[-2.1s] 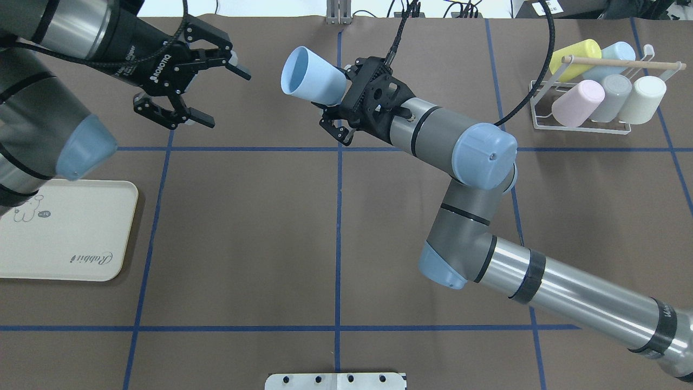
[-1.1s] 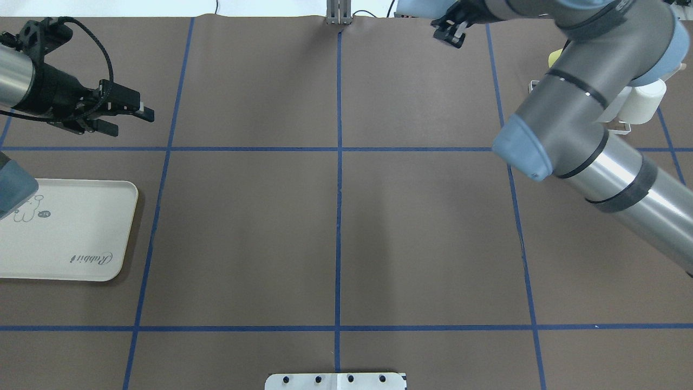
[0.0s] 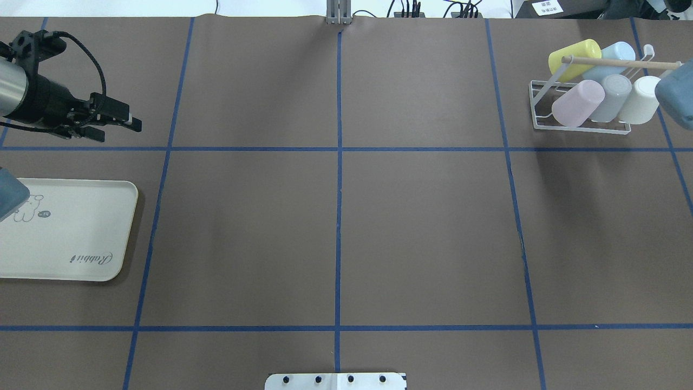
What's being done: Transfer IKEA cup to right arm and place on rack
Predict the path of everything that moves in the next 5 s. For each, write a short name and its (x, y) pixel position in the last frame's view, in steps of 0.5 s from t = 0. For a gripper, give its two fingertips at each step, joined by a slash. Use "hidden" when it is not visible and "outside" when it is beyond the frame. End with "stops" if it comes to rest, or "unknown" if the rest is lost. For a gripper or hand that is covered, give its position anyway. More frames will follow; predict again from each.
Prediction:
light blue cup: hidden hidden (674, 18) (665, 25) (661, 31) (656, 36) (653, 40) (649, 44) (647, 46) (645, 49) (643, 52)
robot's right gripper: outside outside outside outside outside outside outside outside outside/(672, 1) outside/(668, 6) outside/(665, 7)

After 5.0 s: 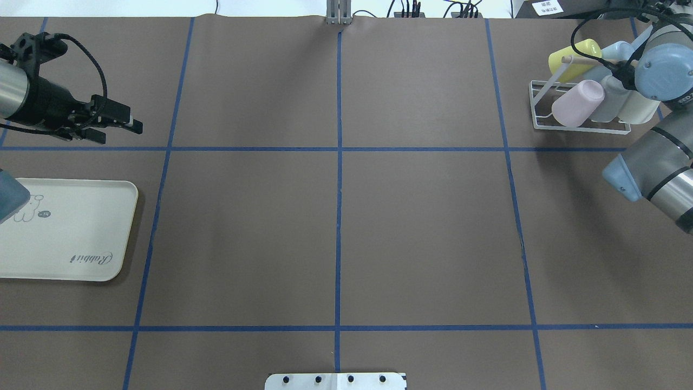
robot's left gripper: (106, 138)/(140, 129) (106, 138)/(140, 128) (105, 134)/(139, 125) (104, 132)/(138, 122) (95, 123)/(129, 114) (54, 105)/(91, 101) outside outside outside outside outside
robot's right gripper: outside/(665, 7) outside/(659, 4) (685, 19)/outside (658, 33)/outside (630, 46)/(646, 1) (597, 42)/(633, 13) (584, 45)/(622, 31) (612, 45)/(649, 38) (646, 56)/(684, 51) outside outside

